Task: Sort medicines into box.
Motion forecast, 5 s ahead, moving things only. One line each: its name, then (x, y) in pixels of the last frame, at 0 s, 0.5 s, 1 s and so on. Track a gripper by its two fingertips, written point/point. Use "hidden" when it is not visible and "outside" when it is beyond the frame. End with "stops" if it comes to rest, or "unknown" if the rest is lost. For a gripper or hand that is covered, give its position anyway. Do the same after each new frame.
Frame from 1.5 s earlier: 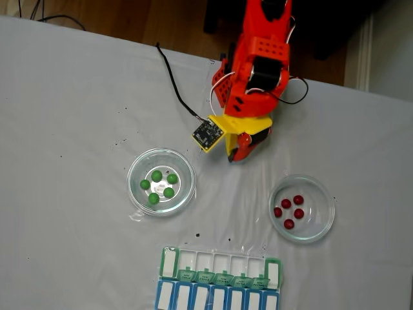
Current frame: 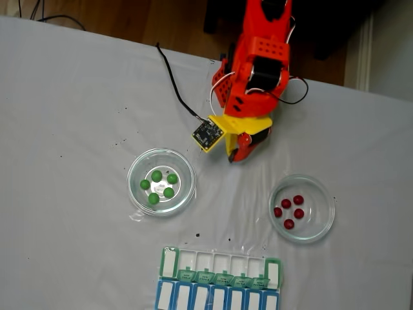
robot gripper: (229, 160)/(232, 161) (242, 160)/(246, 160) (256, 159)/(259, 160) (269, 158)/(272, 159) (276, 174)/(279, 176) (290, 181)/(294, 183) (297, 190)/(300, 193) (297, 198)/(300, 202) (300, 200)/(306, 207) (298, 196)/(305, 205) (297, 195)/(305, 205)

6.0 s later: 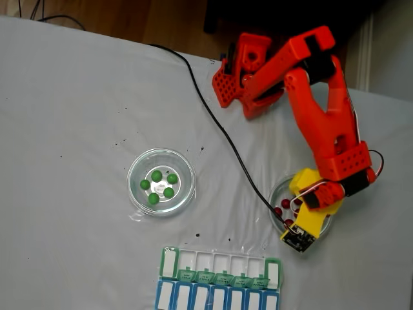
robot gripper: (296, 195)/(304, 206) (295, 196)/(303, 207) (293, 196)/(301, 207) (294, 197)/(302, 207) (295, 198)/(301, 206) (296, 197)/(302, 205) (297, 195)/(303, 203) (296, 196)/(302, 204) (281, 215)/(286, 224) (254, 249)/(256, 258) (249, 260)/(251, 269)

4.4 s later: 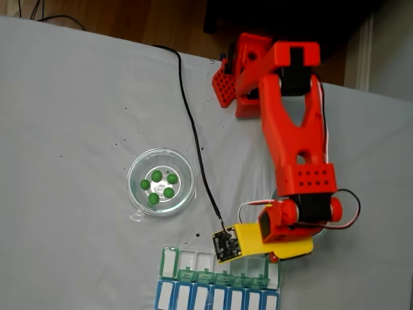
robot gripper: (255, 247)/(257, 256) (249, 257)/(251, 267) (250, 269)/(252, 279) (250, 265)/(252, 275) (247, 261)/(252, 283) (246, 257)/(254, 288) (253, 245)/(257, 264) (284, 217)/(288, 228) (294, 204)/(298, 212) stops

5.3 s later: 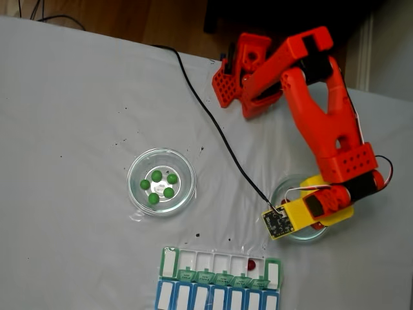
red round pill: (286, 203) (286, 203) (286, 203) (286, 203) (284, 203) (281, 202) (282, 199) (282, 197) (282, 196) (282, 196) hidden
robot gripper: (296, 205)/(302, 216) (294, 204)/(299, 216) (293, 204)/(299, 216) (292, 205)/(298, 216) (292, 206)/(298, 217) (292, 206)/(297, 216) (290, 202)/(296, 212) (289, 197)/(295, 209) (284, 194)/(291, 205) (281, 194)/(288, 203) (280, 194)/(287, 203)

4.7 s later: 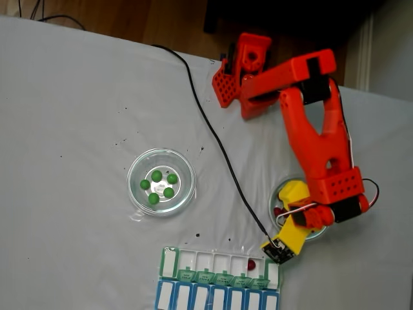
robot gripper: (281, 194)/(288, 203) (279, 193)/(286, 202) (279, 192)/(286, 200) (281, 194)/(287, 202) (283, 195)/(289, 203) (284, 196)/(290, 204) (284, 195)/(290, 202) (288, 202)/(293, 210) (273, 220)/(276, 229) (244, 245)/(245, 254) (227, 260)/(227, 269)

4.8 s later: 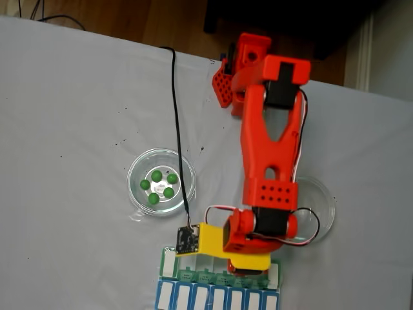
robot gripper: (226, 260)/(226, 269) (228, 261)/(228, 270) (230, 261)/(230, 270) (231, 261)/(231, 273) (231, 261)/(232, 286) (233, 255)/(234, 279) (235, 245)/(236, 260) (245, 234)/(246, 242) (267, 218)/(271, 225) (283, 203)/(288, 209) (285, 199)/(291, 205)

